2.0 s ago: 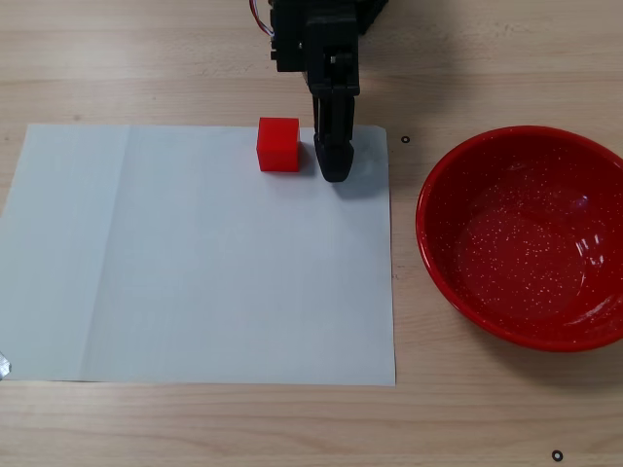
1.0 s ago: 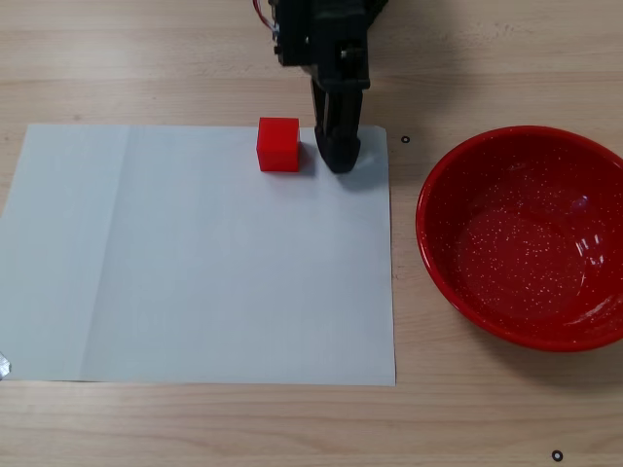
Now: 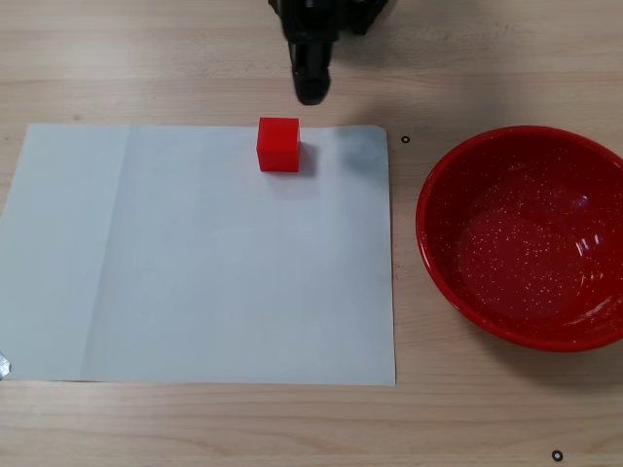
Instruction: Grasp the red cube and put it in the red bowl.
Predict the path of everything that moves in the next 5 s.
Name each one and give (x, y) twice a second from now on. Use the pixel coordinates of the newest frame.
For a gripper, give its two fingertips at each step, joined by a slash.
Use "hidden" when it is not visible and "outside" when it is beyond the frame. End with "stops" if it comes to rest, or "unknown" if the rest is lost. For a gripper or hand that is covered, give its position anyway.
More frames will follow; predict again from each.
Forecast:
red cube: (278, 145) (278, 145) (278, 145) (278, 145) (278, 145) (278, 145) (278, 145) (279, 149) (294, 157) (367, 144) (441, 131)
black robot gripper: (311, 101)/(311, 94) (295, 130)/(295, 100) (276, 182)/(278, 113) (279, 197)/(278, 119) (281, 213)/(278, 125) (283, 217)/(278, 129) (284, 212)/(278, 130) (284, 201)/(279, 134) (301, 193)/(292, 139) (386, 180)/(356, 124) (471, 168)/(419, 108)

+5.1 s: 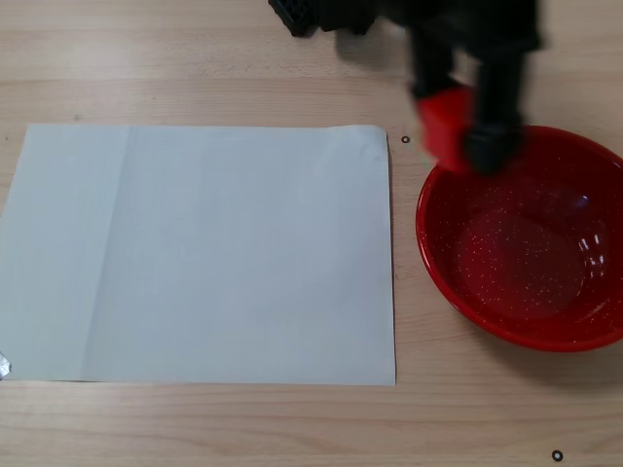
red cube: (456, 128) (495, 166) (535, 205) (544, 271) (546, 283) stops
black robot gripper: (488, 165)/(432, 105) (527, 200)/(468, 151) (566, 234)/(503, 197) (573, 245)/(507, 207) (555, 211)/(520, 187) (469, 189)/(453, 175) (370, 174)/(364, 165) (328, 166)/(326, 160) (334, 182)/(332, 176) (339, 183)/(337, 176) (340, 179)/(338, 173)

